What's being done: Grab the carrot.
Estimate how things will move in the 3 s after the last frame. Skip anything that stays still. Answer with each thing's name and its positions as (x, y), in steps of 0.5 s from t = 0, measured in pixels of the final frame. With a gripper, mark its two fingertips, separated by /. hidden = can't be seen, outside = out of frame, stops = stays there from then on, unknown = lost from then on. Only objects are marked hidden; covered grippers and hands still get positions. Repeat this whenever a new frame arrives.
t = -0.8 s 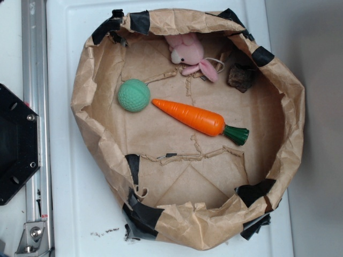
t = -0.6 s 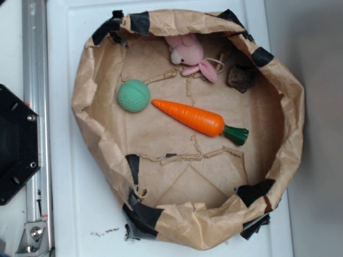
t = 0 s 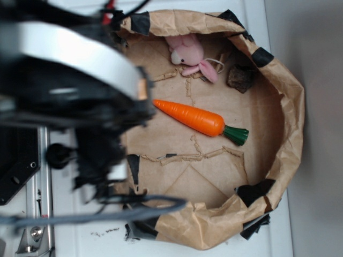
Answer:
orange toy carrot: (200, 120) (200, 120) (200, 120) (203, 121) (211, 121) (213, 118) (213, 117)
robot's right gripper: (105, 87)/(104, 157) (180, 90)/(176, 141) (198, 83)/(194, 130) (204, 106)/(199, 151) (202, 118)/(194, 162) (224, 115)/(221, 158) (223, 115)/(222, 148)

